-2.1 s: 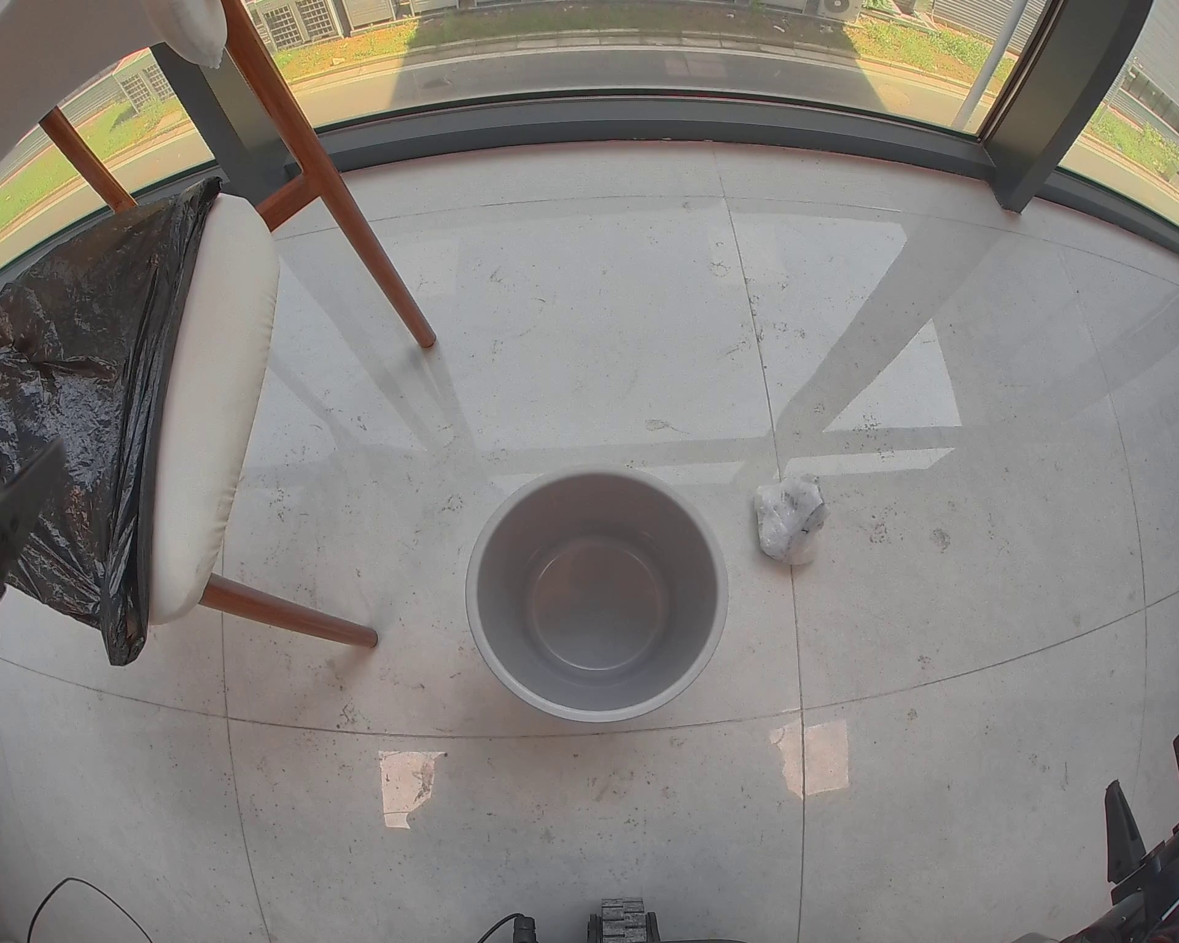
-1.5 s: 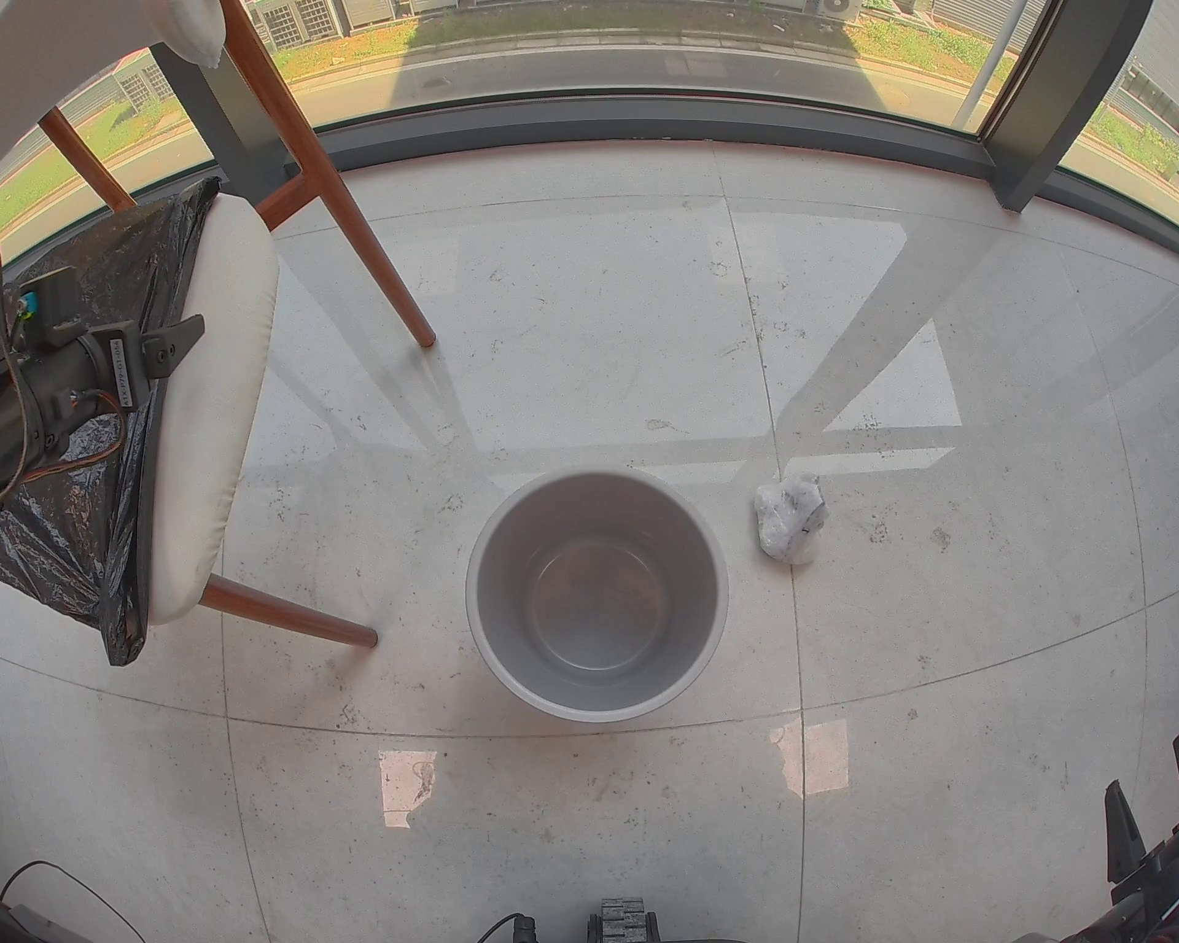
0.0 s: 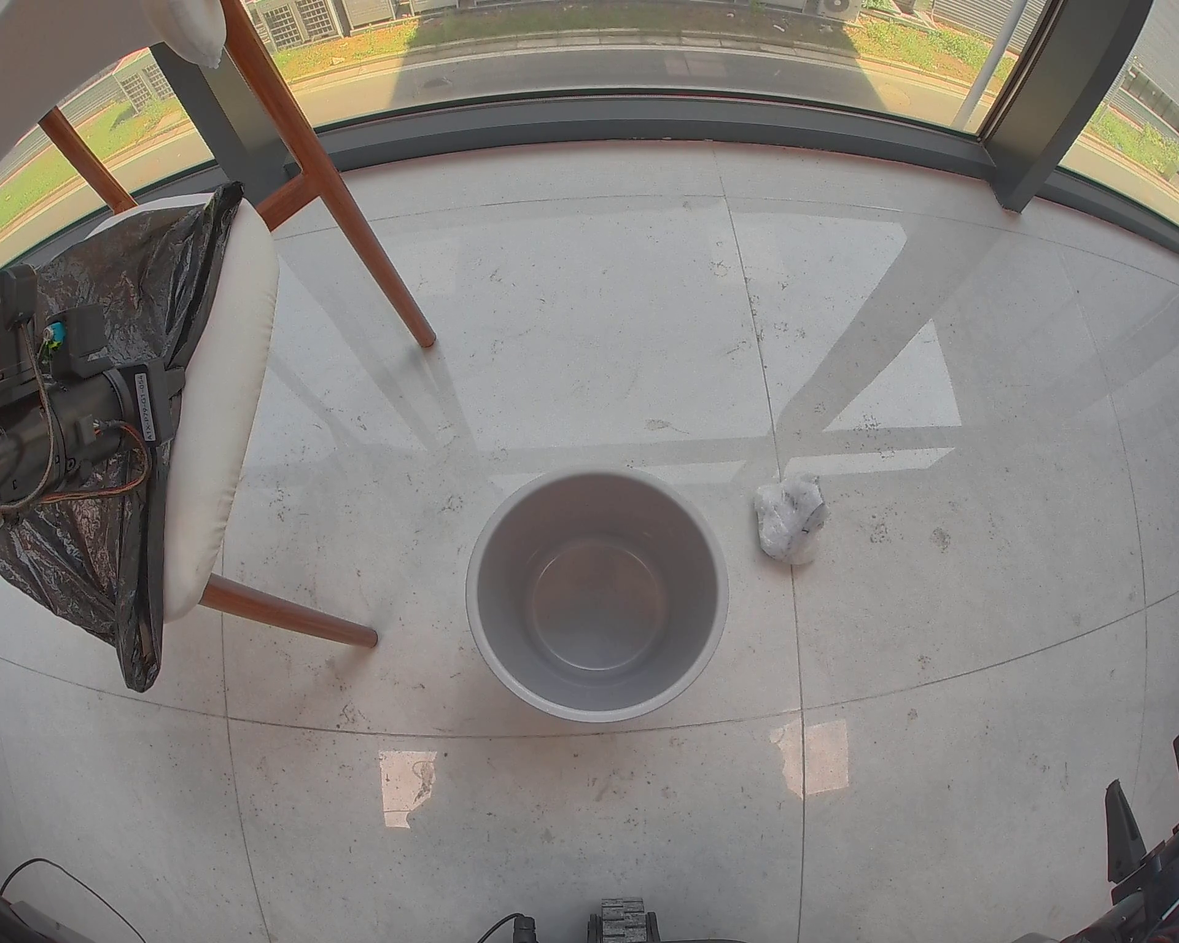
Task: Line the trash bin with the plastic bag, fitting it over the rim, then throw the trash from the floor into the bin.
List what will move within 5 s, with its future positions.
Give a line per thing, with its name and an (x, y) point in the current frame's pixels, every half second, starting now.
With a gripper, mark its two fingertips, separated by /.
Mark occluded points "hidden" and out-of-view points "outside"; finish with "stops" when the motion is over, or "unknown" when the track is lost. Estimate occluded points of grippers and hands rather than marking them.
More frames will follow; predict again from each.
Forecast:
black plastic bag: (101, 420) (120, 435) (137, 440) (153, 442) (223, 449) (349, 486) (546, 569) (672, 658) (645, 641) (617, 586) (604, 579)
robot's left gripper: (175, 382)/(180, 381) (191, 367)/(195, 364) (209, 351)/(212, 346) (237, 337)/(239, 332) (336, 346)/(338, 341) (475, 426)/(478, 422) (691, 619)/(698, 619) (775, 655)/(783, 656) (692, 626)/(698, 628) (638, 562)/(643, 564) (630, 553)/(636, 557)

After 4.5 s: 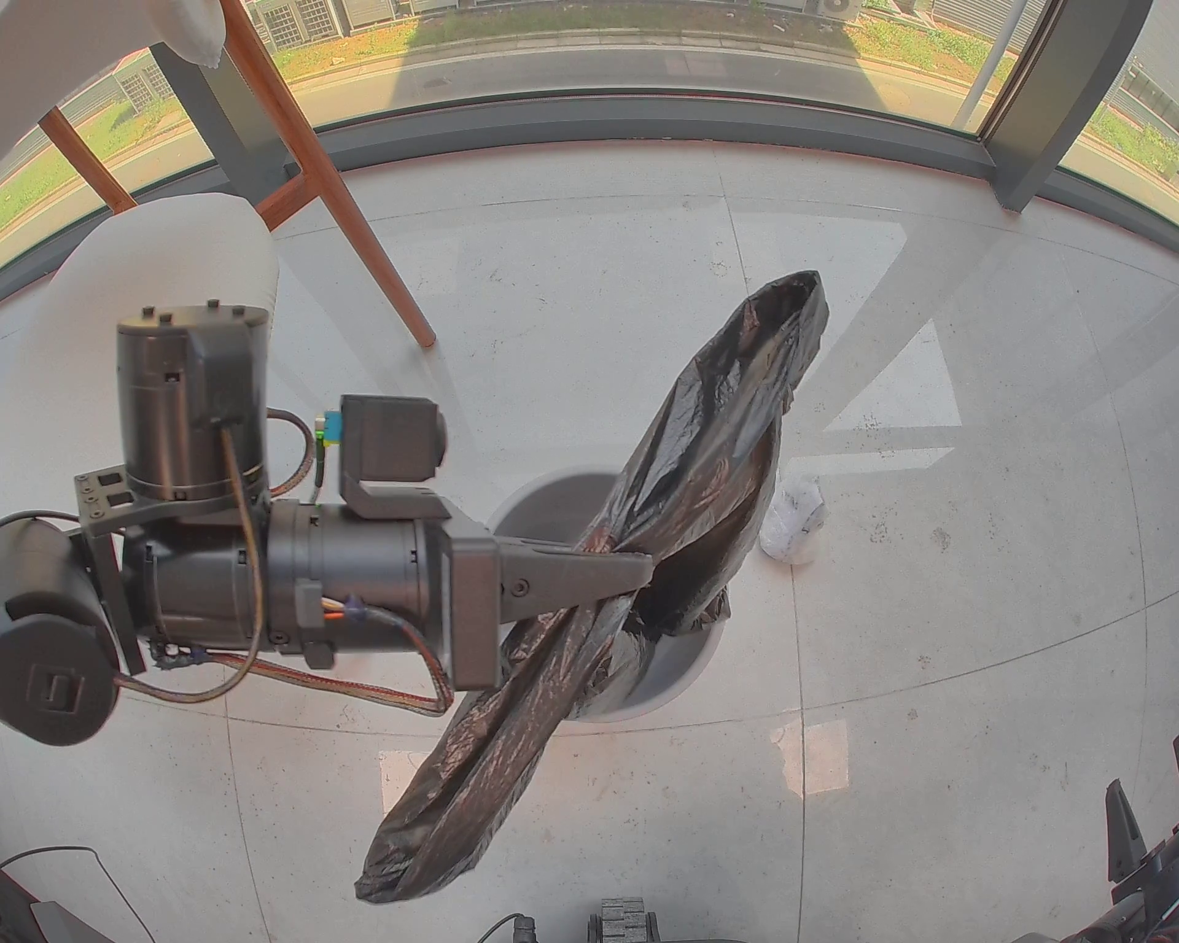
black plastic bag: (617, 586) (604, 579) (598, 595) (593, 610) stops
robot's left gripper: (638, 562)/(643, 564) (630, 553)/(636, 557) (603, 604)/(609, 609) (606, 607)/(612, 611) (593, 630)/(599, 634) (587, 638)/(592, 642) (588, 639)/(594, 643) (587, 639)/(593, 644) (597, 622)/(602, 626) stops
robot's right gripper: (1114, 786)/(1175, 745) (1113, 787)/(1175, 745) (1126, 776)/outside outside (950, 464)/(986, 515) (736, 508)/(816, 567) (666, 496)/(756, 551) (668, 495)/(756, 549) (683, 517)/(771, 568) (685, 511)/(772, 560) (705, 533)/(713, 537)

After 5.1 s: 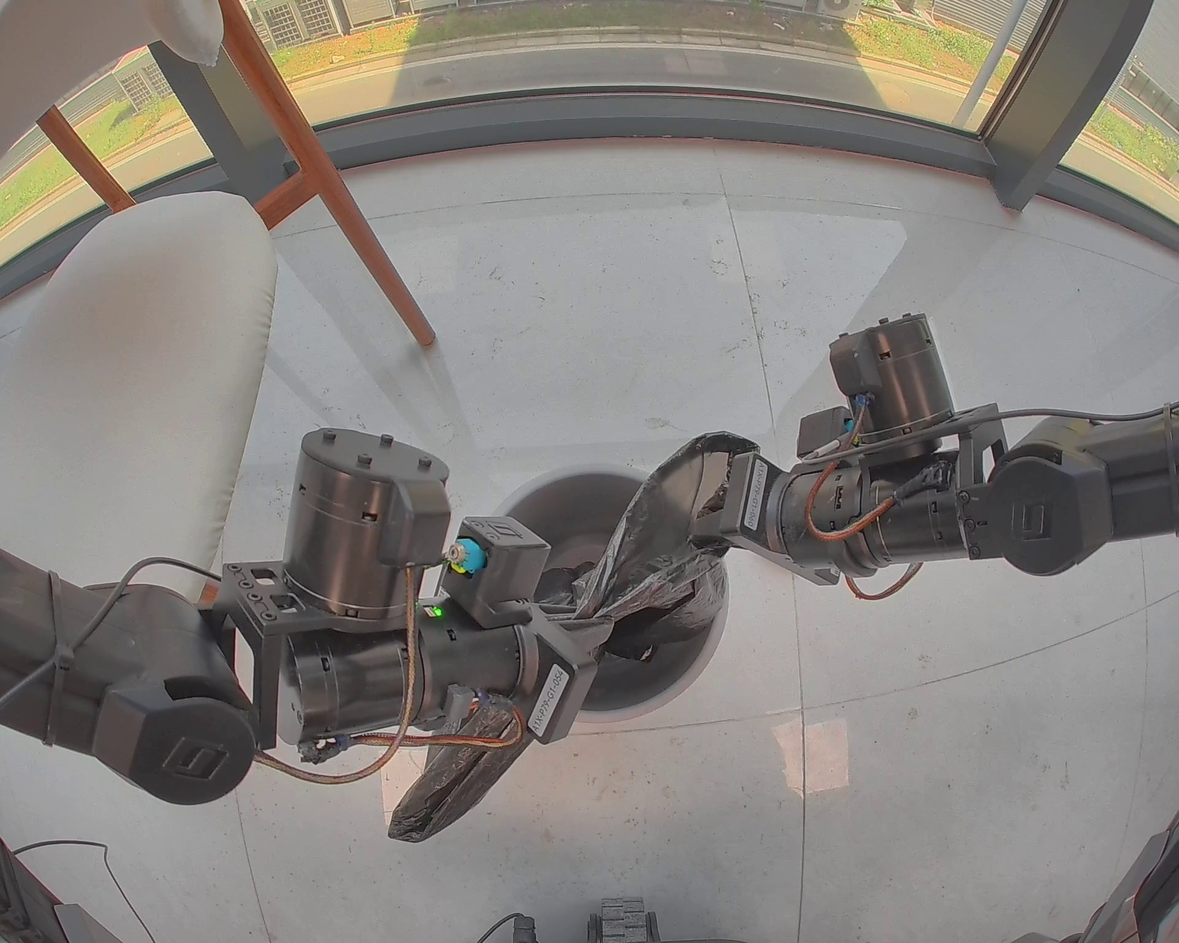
black plastic bag: (591, 617) (567, 593) (540, 575) (541, 543) (552, 526) (562, 533) (571, 530) (579, 530) (587, 530) (593, 536) (591, 565)
robot's left gripper: (597, 620)/(602, 624) (560, 595)/(566, 598) (529, 548)/(534, 550) (478, 506)/(487, 510) (407, 459)/(507, 498) (439, 550)/(531, 610) (457, 501)/(550, 555) (509, 522)/(514, 525) (579, 545)/(584, 547) (641, 593)/(646, 596) (659, 657)/(664, 660)
robot's right gripper: (695, 533)/(700, 536) (650, 481)/(654, 483) (599, 447)/(603, 449) (566, 402)/(570, 404) (548, 413)/(552, 415) (556, 412)/(560, 413) (559, 402)/(563, 403) (565, 393)/(569, 394) (633, 422)/(637, 423) (691, 431)/(695, 432) (713, 507)/(717, 508)

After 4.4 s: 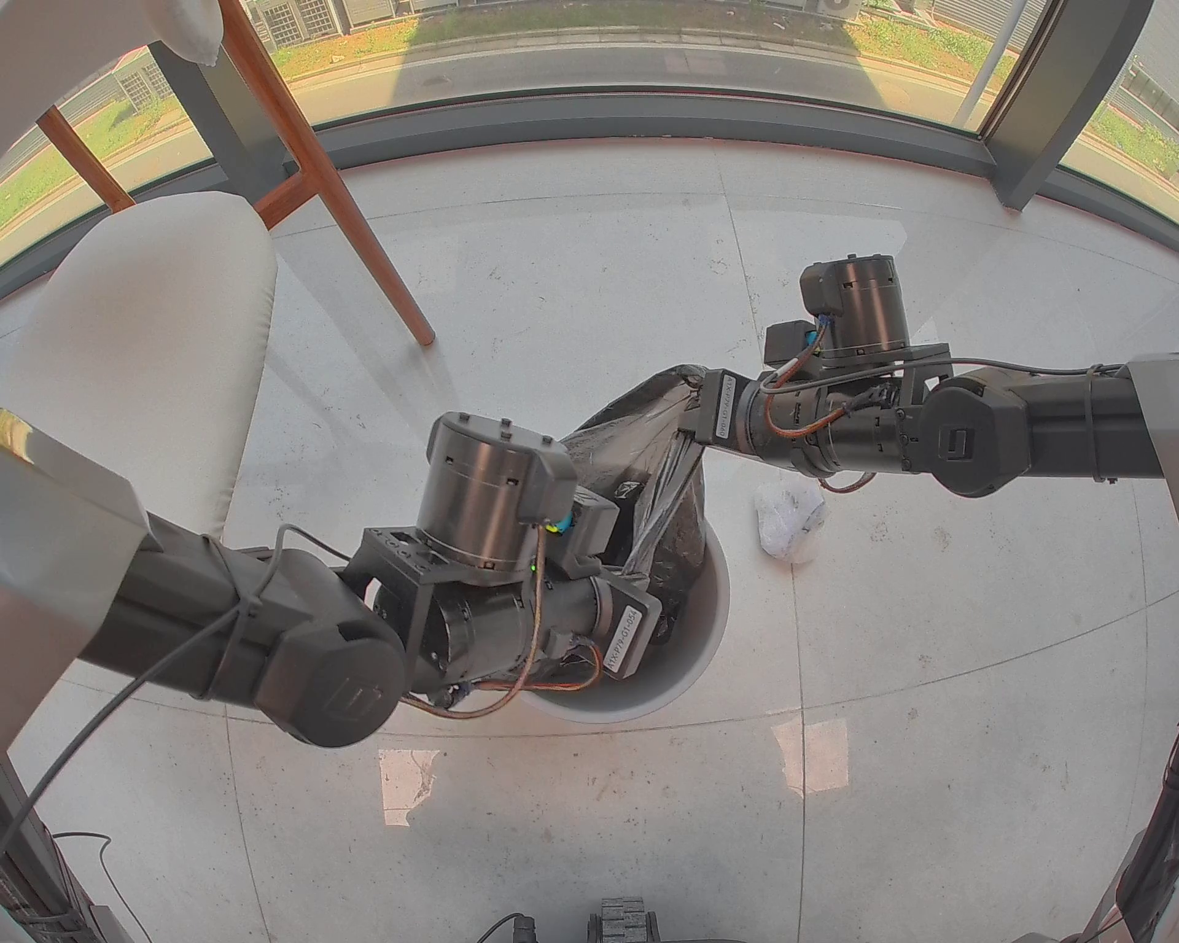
black plastic bag: (593, 530) (591, 559) (590, 583) (595, 587) stops
robot's left gripper: (630, 579)/(635, 582) (660, 645)/(665, 648) (668, 683)/(673, 686) (678, 702)/(682, 705) (682, 741)/(687, 744) (675, 754)/(687, 764) (599, 692)/(700, 743) (535, 616)/(654, 629) (458, 686)/(576, 652) (484, 691)/(596, 657) (463, 668)/(565, 630)
robot's right gripper: (684, 424)/(688, 425) (709, 493)/(713, 494) (748, 549)/(752, 549) (723, 563)/(806, 578) (748, 508)/(831, 531) (785, 454)/(865, 491) (800, 445)/(879, 484) (805, 448)/(882, 487) (807, 449)/(885, 488) (810, 462)/(888, 499) (811, 462)/(889, 499)

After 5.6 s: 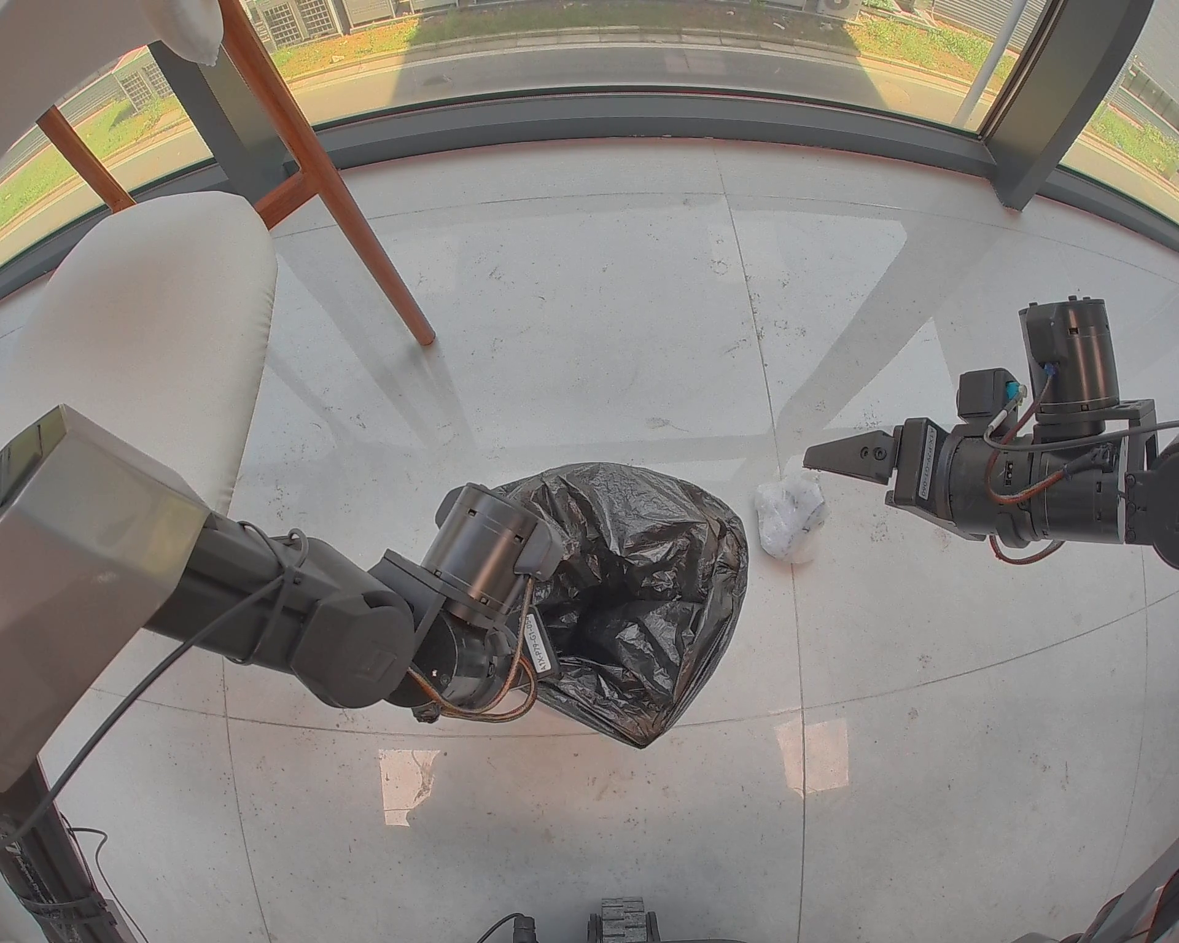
crumpled white trash: (788, 518) (788, 518) (788, 518) (788, 518) (788, 518) (788, 518) (788, 518) (785, 520) (798, 486) (831, 436) (755, 488)
robot's left gripper: (504, 666)/(509, 665) (461, 719)/(466, 718) (401, 733)/(504, 706) (362, 683)/(466, 638) (302, 599)/(408, 560) (284, 505)/(397, 492) (261, 508)/(368, 502) (250, 489)/(353, 476) (243, 478)/(344, 461) (251, 477)/(352, 467) (252, 481)/(353, 473)
robot's right gripper: (810, 464)/(888, 500) (810, 472)/(888, 507) (819, 488)/(897, 522) (868, 497)/(939, 531) (841, 480)/(910, 501) (810, 483)/(876, 497) (795, 484)/(858, 496) (790, 500)/(833, 505) (816, 500)/(821, 501) (863, 409)/(868, 410) (801, 493)/(806, 493)

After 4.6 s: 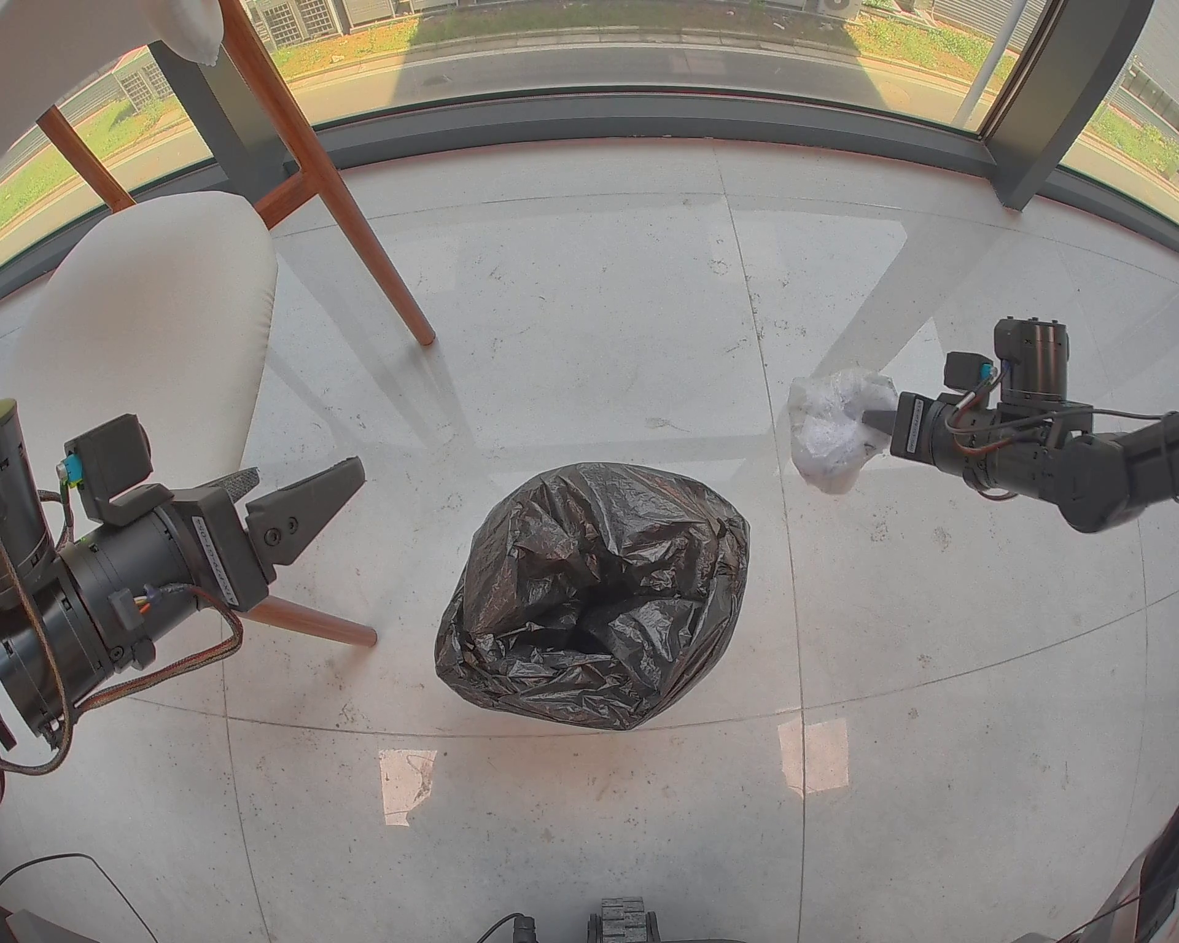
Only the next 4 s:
crumpled white trash: (838, 425) (734, 504) (670, 515) (620, 570) (610, 584) stops
robot's left gripper: (251, 478)/(352, 469) (253, 480)/(353, 472) (251, 477)/(350, 469) (246, 478)/(344, 470) (165, 508)/(251, 499) (66, 629)/(137, 633) (48, 757)/(124, 792) (100, 804)/(185, 873) (51, 789)/(131, 825)
robot's right gripper: (866, 422)/(870, 423) (778, 505)/(784, 505) (701, 489)/(710, 488) (684, 492)/(767, 483) (886, 441)/(951, 450) (1107, 540)/(1152, 553) (1102, 767)/(1159, 736) (1112, 786)/(1175, 747) (1115, 785)/(1177, 745)

